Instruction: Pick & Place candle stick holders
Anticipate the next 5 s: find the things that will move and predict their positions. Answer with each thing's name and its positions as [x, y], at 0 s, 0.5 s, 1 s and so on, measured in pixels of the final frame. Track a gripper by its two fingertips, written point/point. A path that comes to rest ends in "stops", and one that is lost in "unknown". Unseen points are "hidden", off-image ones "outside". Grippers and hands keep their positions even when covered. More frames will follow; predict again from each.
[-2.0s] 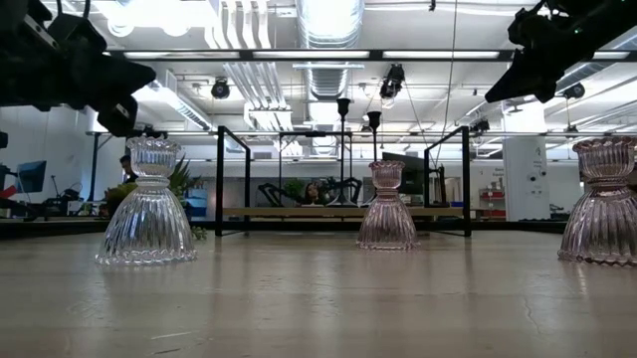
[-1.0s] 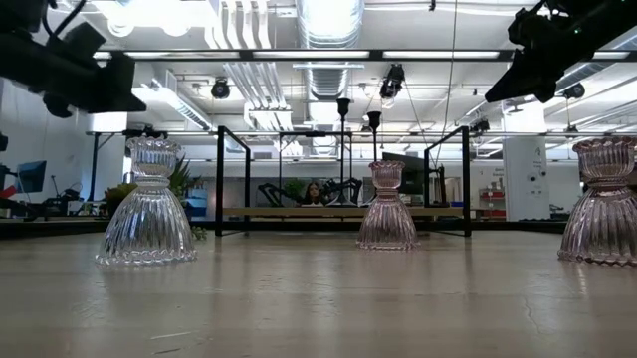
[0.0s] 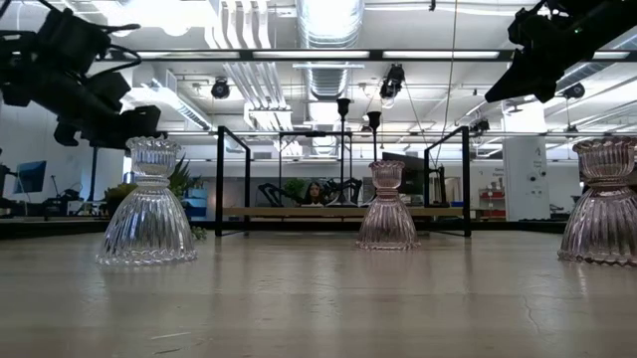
robot's left gripper: [141, 151]/[151, 153] [143, 160]/[154, 162] [146, 166]/[157, 168] [144, 169]/[156, 171] [145, 169]/[157, 169] [151, 168]/[153, 168] [160, 169]/[160, 169] [147, 127]/[147, 127] [175, 96]/[175, 96] [194, 125]/[194, 125] [178, 129]/[187, 129]

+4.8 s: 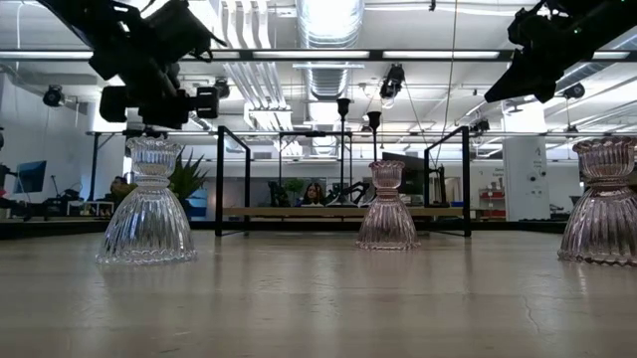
black metal candlestick holder: hidden hidden hidden hidden hidden hidden hidden hidden [218, 69] [266, 56] [283, 91]
robot's left gripper: [181, 124]/[184, 124] [173, 144]/[189, 144] [158, 148]/[182, 149] [157, 163]/[182, 166] [149, 167]/[173, 171] [158, 169]/[174, 172] [170, 169]/[171, 169] [184, 113]/[185, 113] [231, 24]/[232, 24] [279, 39]/[280, 39] [298, 82]/[298, 82]

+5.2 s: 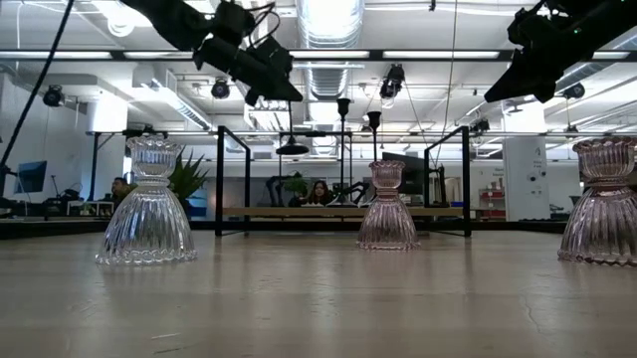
black metal candlestick holder: [290, 106] [297, 122] [296, 136] [299, 141] [299, 156] [300, 156] [302, 156] stops
robot's left gripper: [303, 95]/[303, 95] [310, 112]/[310, 112] [309, 126]/[309, 125] [309, 129]/[309, 129] [312, 147]/[312, 147] [314, 146]/[314, 146] [313, 146]/[314, 146] [314, 145]/[315, 145] [314, 145]/[315, 145] [317, 147]/[318, 147] [317, 151]/[317, 151]

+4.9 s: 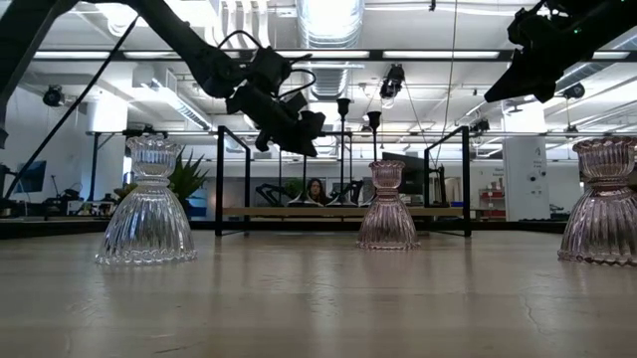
robot's left gripper: [317, 151]/[317, 151] [316, 151]/[317, 151] [316, 152]/[317, 151] [316, 151]/[317, 151] [316, 151]/[317, 151] [316, 152]/[318, 152] [315, 153]/[319, 152] [310, 153]/[321, 152] [305, 158]/[322, 157] [305, 160]/[321, 159] [304, 154]/[320, 152]

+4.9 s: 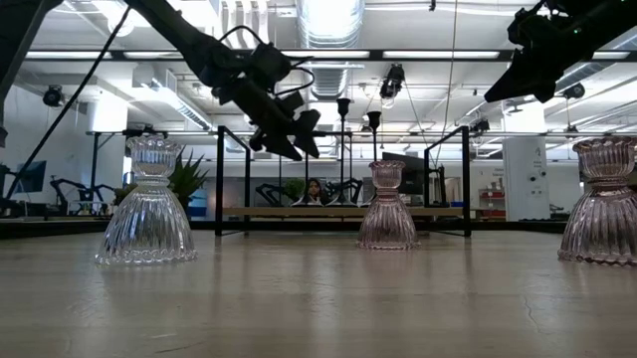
robot's left gripper: [304, 155]/[320, 153] [300, 155]/[316, 153] [289, 147]/[304, 145] [279, 96]/[292, 89] outside outside outside outside [161, 70]/[124, 56] [156, 122]/[105, 115] [154, 151]/[106, 148]

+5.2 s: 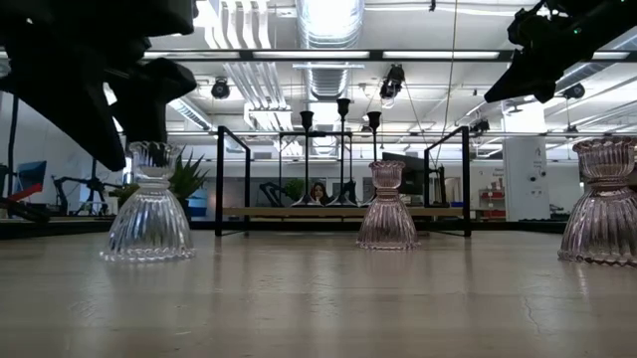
clear ribbed glass candle holder: [150, 202] [165, 200] [203, 180] [261, 142] [273, 149] [273, 173] [269, 180] [265, 182] stops
robot's left gripper: [157, 176]/[113, 180] [159, 184]/[152, 185] [215, 130]/[210, 130] [276, 110]/[275, 110] [275, 129]/[275, 129] [278, 158]/[278, 158] [271, 169]/[271, 170] [268, 170]/[268, 171] [268, 169]/[268, 171] [268, 169]/[268, 172] [268, 161]/[269, 165]

